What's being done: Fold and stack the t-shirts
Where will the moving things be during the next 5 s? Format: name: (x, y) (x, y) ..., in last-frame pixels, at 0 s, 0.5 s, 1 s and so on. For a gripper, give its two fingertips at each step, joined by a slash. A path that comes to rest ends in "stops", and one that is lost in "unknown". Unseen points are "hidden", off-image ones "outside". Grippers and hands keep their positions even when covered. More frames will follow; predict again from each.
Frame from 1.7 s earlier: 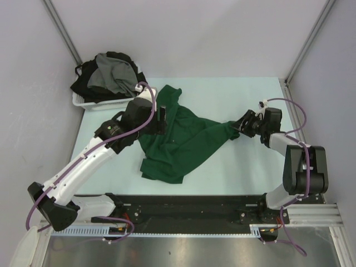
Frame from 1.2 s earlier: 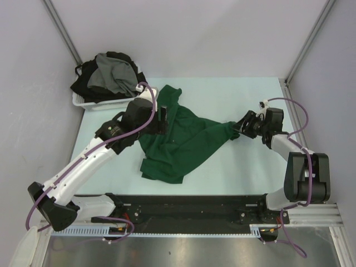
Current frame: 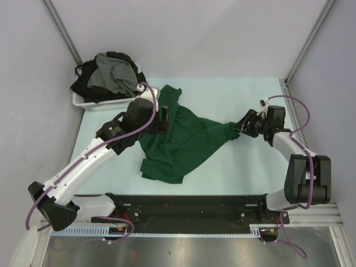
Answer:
green t-shirt: (180, 137) (180, 137) (180, 137) (180, 137) (180, 137) (180, 137) (180, 137) (180, 137) (180, 137) (187, 124) (193, 99)
robot's left gripper: (153, 121)/(169, 124) (152, 122)/(169, 124) (151, 127)/(167, 129) (145, 159)/(161, 159) (142, 169)/(157, 167) (136, 171)/(152, 169) (137, 173)/(152, 171) (140, 170)/(155, 170) (150, 164)/(154, 165) (159, 139)/(159, 139) (134, 67)/(134, 67)
robot's right gripper: (233, 126)/(239, 130) (232, 129)/(233, 129) (234, 124)/(234, 124) (236, 122)/(236, 122) (236, 122)/(236, 122) (236, 123)/(236, 123) (237, 121)/(237, 121) (238, 120)/(238, 120) (238, 120)/(238, 120) (239, 117)/(239, 117) (244, 45)/(244, 45)

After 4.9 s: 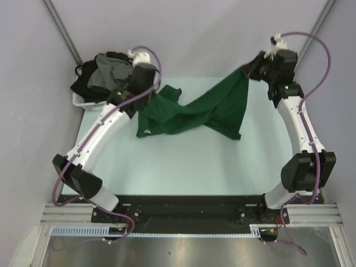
green t-shirt: (195, 108) (186, 63) (185, 74) (185, 81) (186, 68) (186, 81) (185, 117) (184, 150) (184, 155) stops
robot's left gripper: (146, 89)/(146, 89) (118, 12)/(118, 12) outside (133, 32)/(133, 32) outside (115, 68)/(115, 68) (127, 127)/(127, 127) (133, 162)/(133, 162) (128, 155)/(138, 154) (138, 134)/(149, 133) (144, 110)/(159, 108)
robot's right gripper: (243, 68)/(243, 68) (254, 6)/(254, 6) outside (255, 31)/(255, 31) outside (272, 46)/(272, 46) (257, 138)/(257, 138) (249, 169)/(250, 169) (244, 158)/(257, 166) (240, 134)/(251, 139) (236, 118)/(246, 121)

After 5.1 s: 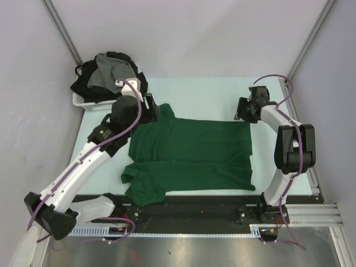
green t-shirt: (184, 156) (184, 156) (184, 156) (184, 156) (184, 156) (186, 156) (192, 152) (197, 149) (201, 146) stops
robot's left gripper: (143, 108)/(158, 107) (141, 109)/(157, 108) (143, 111)/(159, 111) (142, 108)/(158, 108) (141, 108)/(157, 108) (142, 108)/(158, 108) (143, 111)/(159, 112) (143, 115)/(159, 116) (144, 122)/(160, 123) (150, 119)/(166, 120) (148, 121)/(163, 121)
robot's right gripper: (235, 118)/(245, 121) (245, 117)/(255, 118) (245, 120)/(255, 122) (243, 124)/(251, 125) (243, 123)/(246, 123) (245, 121)/(245, 121) (243, 105)/(243, 105) (246, 100)/(246, 100) (257, 99)/(257, 99) (253, 96)/(260, 98) (210, 84)/(217, 84)

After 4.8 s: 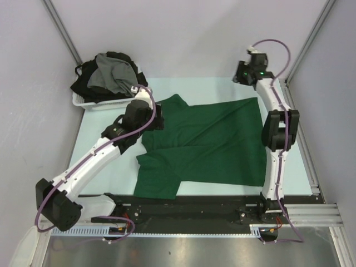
robot's left gripper: (148, 118)/(163, 119) (147, 121)/(163, 121) (147, 124)/(162, 124) (153, 96)/(166, 94) (156, 106)/(168, 106) (149, 101)/(162, 99) (148, 105)/(160, 103) (150, 107)/(162, 105) (152, 103)/(163, 101) (150, 105)/(161, 103) (150, 105)/(156, 103)
robot's right gripper: (233, 80)/(239, 82) (192, 94)/(199, 94) (198, 92)/(205, 92) (220, 93)/(229, 92) (227, 112)/(236, 111) (228, 114)/(237, 113) (227, 115)/(236, 114) (226, 116)/(235, 115) stops

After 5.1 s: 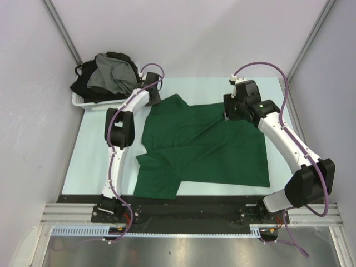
robot's left gripper: (150, 105)/(156, 103) (153, 104)/(154, 104) (155, 101)/(155, 101) (156, 92)/(156, 92) (150, 92)/(151, 92) (154, 95)/(162, 92) (162, 88)/(170, 86) (164, 110)/(171, 110) (156, 114)/(164, 114) (173, 106)/(175, 106) (176, 108)/(176, 108)
robot's right gripper: (224, 116)/(233, 115) (223, 116)/(232, 115) (218, 118)/(226, 117) (213, 124)/(221, 123) (209, 126)/(217, 125) (205, 124)/(213, 123) (188, 109)/(190, 108) (180, 105)/(180, 105) (186, 108)/(187, 108) (207, 89)/(215, 88) (224, 113)/(232, 113)

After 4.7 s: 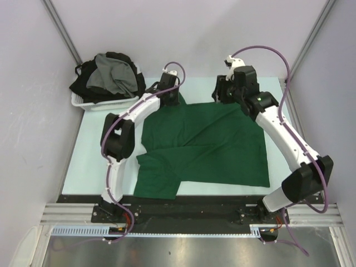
green t-shirt: (200, 144) (200, 144) (200, 144) (200, 144) (200, 144) (200, 144) (200, 143) (201, 138) (201, 133) stops
robot's left gripper: (177, 103)/(177, 103) (175, 108)/(175, 108) (169, 103)/(169, 103) (167, 101)/(167, 101) (166, 98)/(166, 98) (164, 110)/(164, 110) (165, 115)/(165, 115) (167, 109)/(167, 109) (161, 102)/(161, 102) (165, 102)/(165, 102) (159, 123)/(164, 122)
robot's right gripper: (213, 95)/(221, 94) (225, 117)/(233, 117) (226, 119)/(234, 118) (223, 117)/(230, 116) (239, 116)/(239, 116) (241, 119)/(241, 119) (244, 115)/(244, 115) (242, 106)/(242, 106) (242, 101)/(242, 101) (245, 98)/(245, 98) (234, 117)/(240, 118)

